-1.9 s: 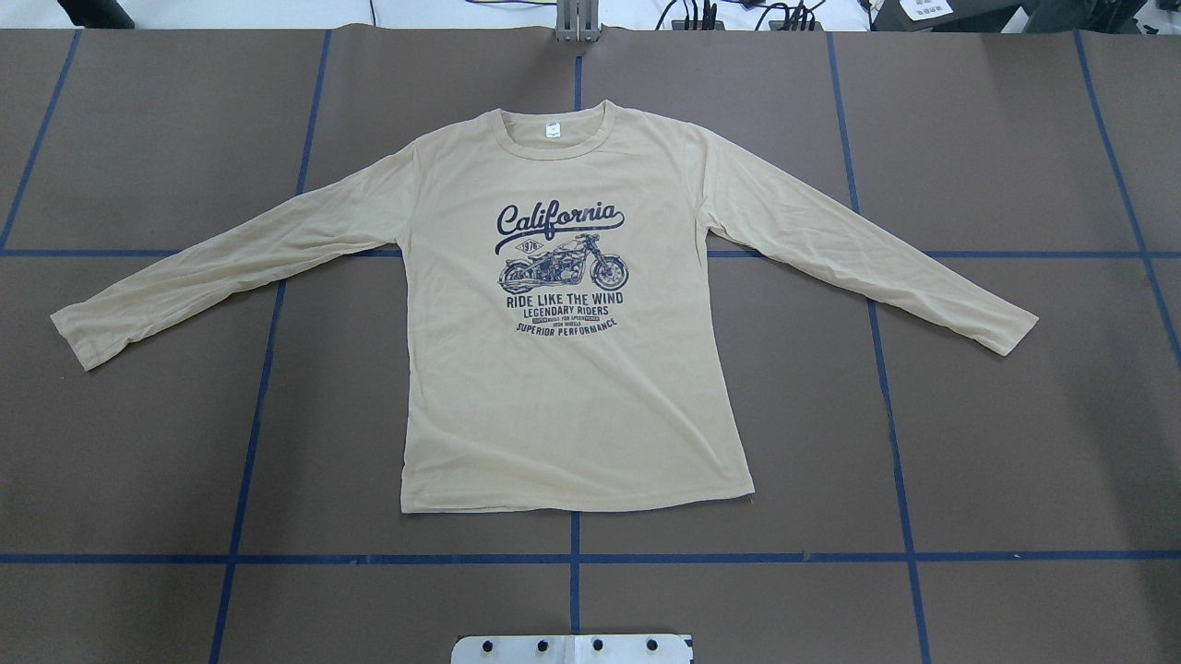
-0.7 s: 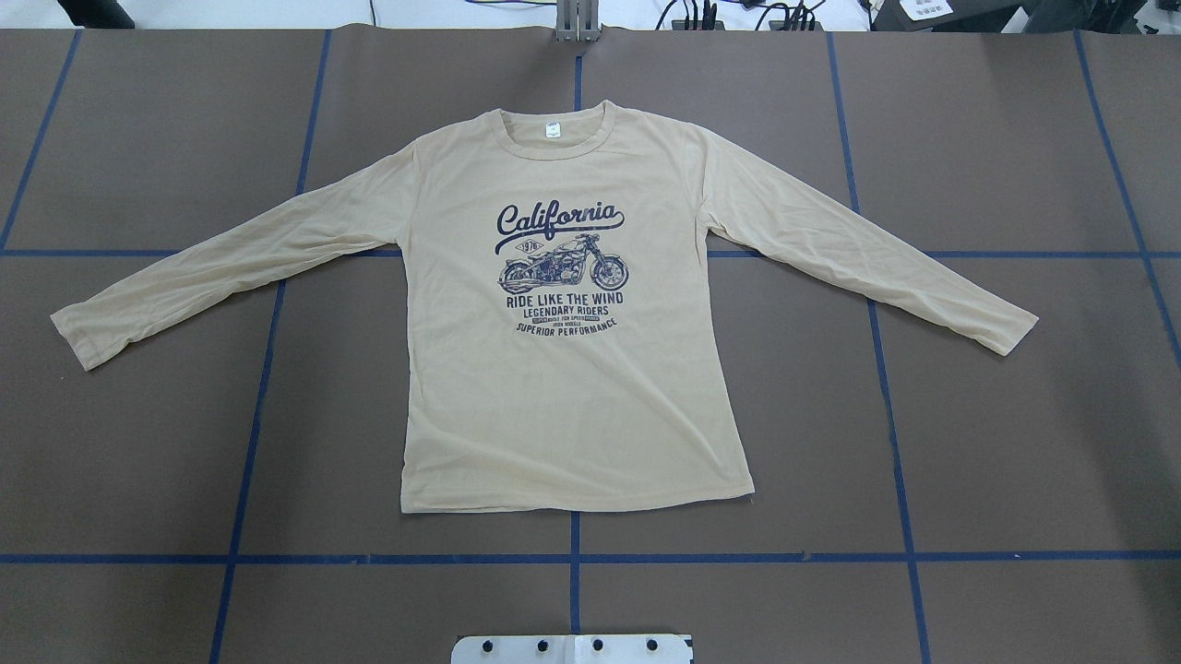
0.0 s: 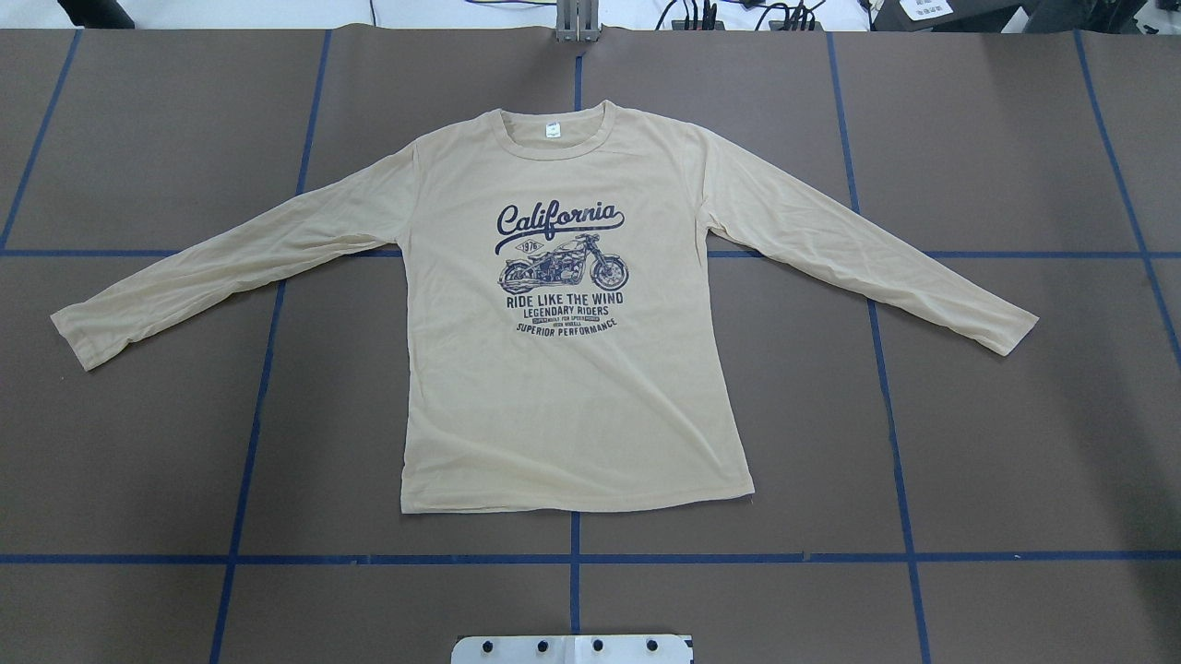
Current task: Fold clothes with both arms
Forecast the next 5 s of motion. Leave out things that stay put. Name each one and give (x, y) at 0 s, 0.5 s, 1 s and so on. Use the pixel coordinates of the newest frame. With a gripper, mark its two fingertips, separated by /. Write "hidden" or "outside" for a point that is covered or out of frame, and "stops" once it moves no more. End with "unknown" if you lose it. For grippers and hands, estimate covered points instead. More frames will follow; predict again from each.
robot's right gripper: outside outside outside (1119, 288)/outside (1008, 291)/(1068, 291) (989, 297)/(1036, 298) (999, 306)/(1041, 307) (1002, 312)/(1031, 312) (1018, 314)/(1019, 314) (1014, 277)/(1014, 277) (934, 167)/(934, 167)

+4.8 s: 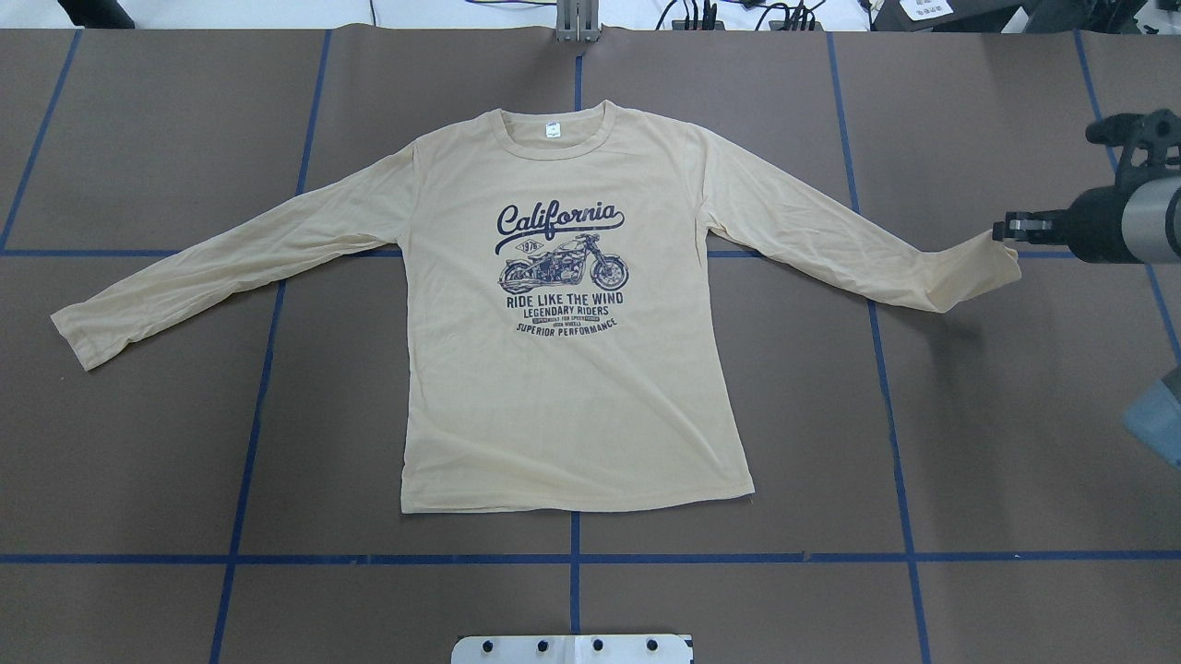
cream long-sleeved shirt: (557, 301) (546, 302) (535, 303) (524, 304) stops
robot's left gripper: outside outside outside outside outside outside outside outside outside/(21, 264) outside/(20, 310) outside/(60, 344)
robot's right gripper: (989, 228)/(989, 228) (859, 119)/(860, 119) (700, 60)/(700, 60) (528, 13)/(528, 13) (424, 42)/(427, 43) (342, 6)/(403, 38) outside/(467, 35) (623, 62)/(709, 80) (924, 145)/(1014, 139) (1166, 237)/outside outside

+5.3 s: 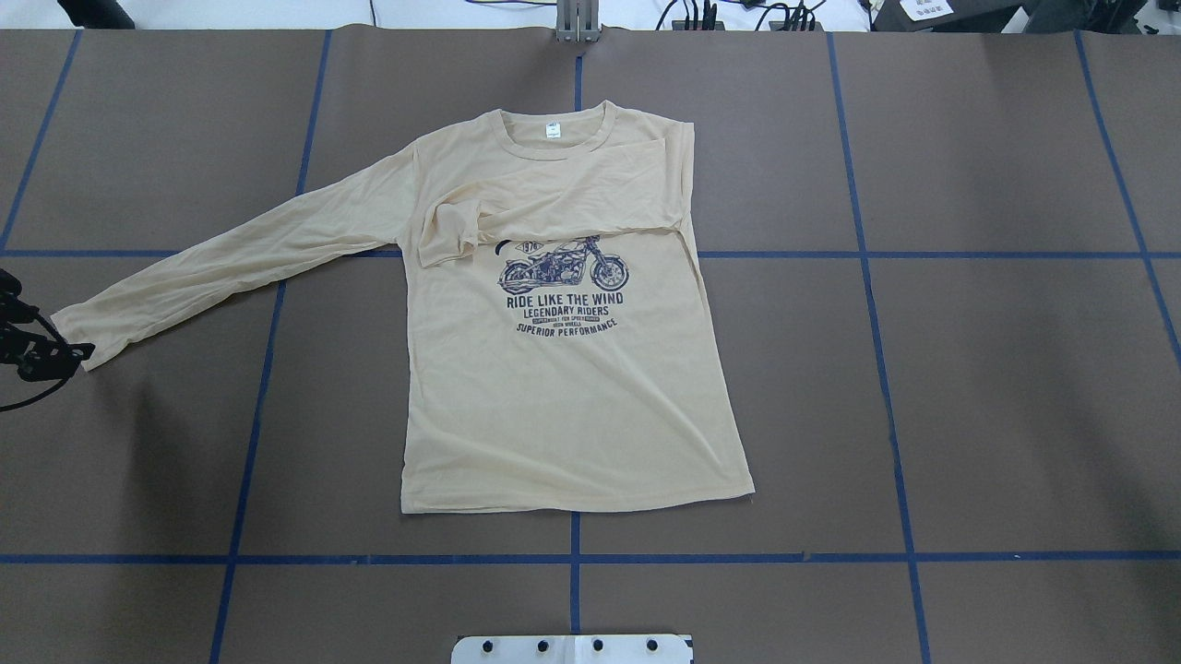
robot's left gripper: (33, 314)/(88, 351) (61, 321)/(100, 349) (67, 328)/(103, 353) (68, 334)/(101, 358) (72, 338)/(104, 362) (77, 342)/(104, 362) (77, 344)/(103, 362) (79, 347)/(99, 362) (91, 351)/(91, 352) (119, 345)/(119, 346) (225, 271)/(225, 271)

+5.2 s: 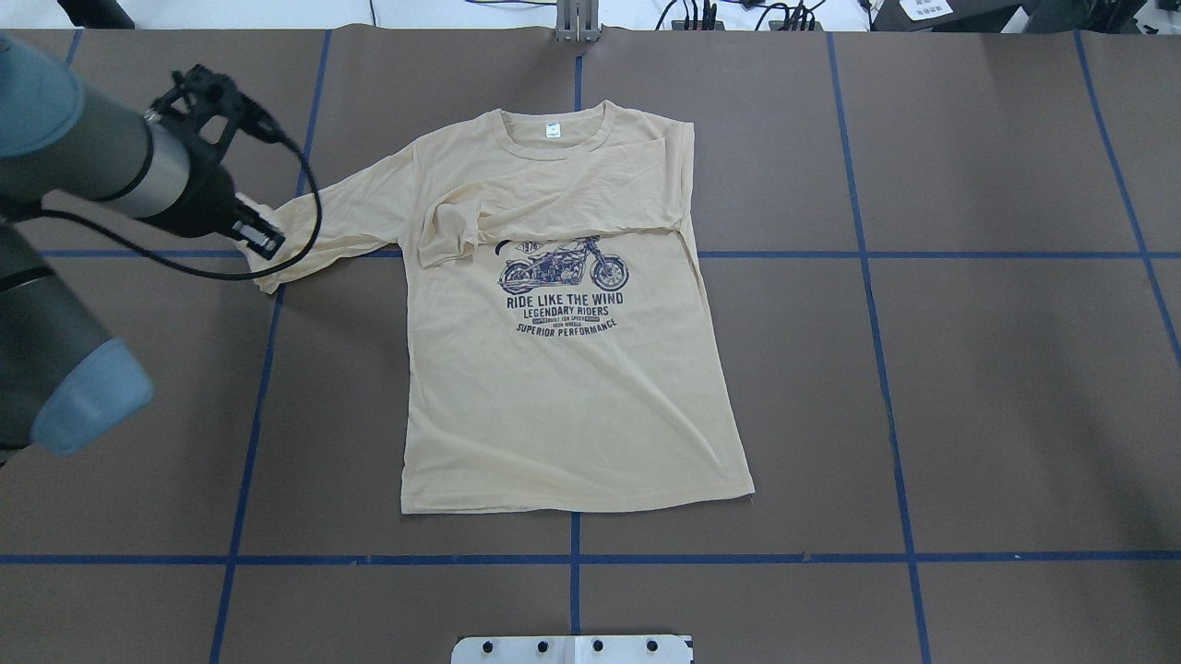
robot's left gripper: (278, 237)/(278, 238) (458, 152)/(459, 152) (655, 162)/(656, 162) (696, 190)/(727, 193) (626, 198)/(699, 214) (449, 267)/(516, 292) (357, 367)/(427, 389) (375, 451)/(445, 454) (391, 476)/(450, 475) (398, 491)/(446, 491) (395, 501)/(439, 501)
robot's right gripper: outside outside outside outside (1144, 225)/outside (958, 281)/(1036, 291) (833, 398)/(909, 410) (803, 440)/(879, 454) stops

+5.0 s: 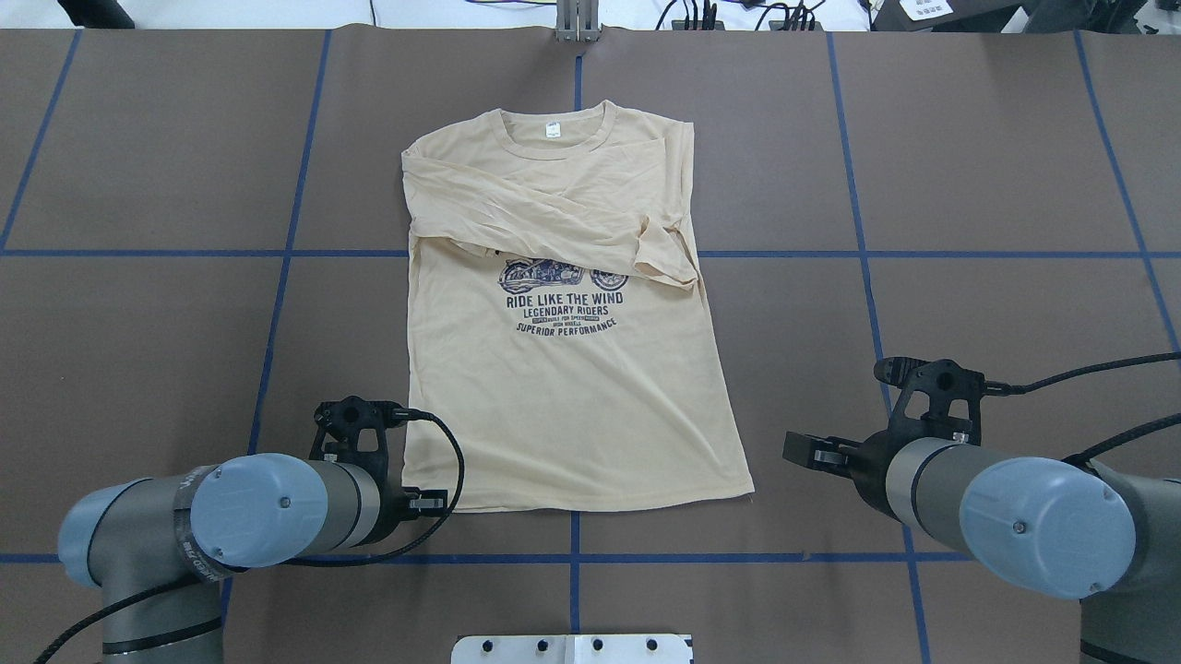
robot's left gripper: (396, 501)/(438, 501) (403, 505)/(432, 505) (400, 506)/(429, 506) (407, 506)/(421, 506) (416, 504)/(416, 504) stops
robot's right gripper: (797, 444)/(873, 458) (797, 443)/(874, 458) (797, 443)/(874, 458) (798, 441)/(875, 455) (779, 445)/(854, 459) (733, 493)/(802, 502) (720, 506)/(769, 510) (725, 489)/(769, 492) (730, 486)/(768, 488) (731, 488)/(767, 490) (729, 486)/(738, 486)

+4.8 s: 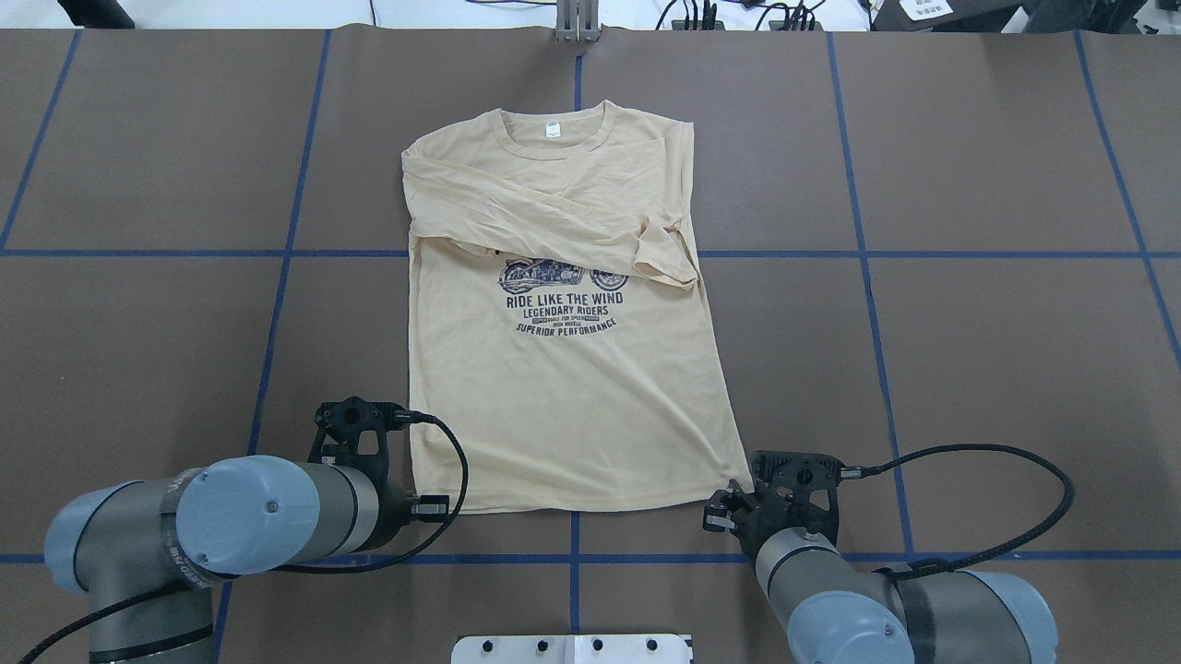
cream long-sleeved shirt: (563, 317) (561, 344) (559, 370) (557, 426) (554, 388) (558, 351) (554, 339) stops
robot's left gripper: (423, 505)/(424, 505) (423, 505)/(424, 505) (417, 511)/(418, 511) (340, 577)/(341, 577) (380, 505)/(381, 506) (387, 328)/(388, 328) (367, 261)/(368, 262) (386, 247)/(387, 247) (388, 236)/(391, 237) (339, 228)/(394, 250) (331, 291)/(393, 311)
robot's right gripper: (729, 487)/(756, 489) (730, 484)/(731, 484) (732, 472)/(732, 472) (790, 541)/(791, 541) (749, 451)/(750, 451) (741, 305)/(741, 305) (719, 253)/(720, 253) (690, 239)/(690, 239) (682, 211)/(705, 217) (696, 203)/(761, 216) (729, 217)/(798, 227)

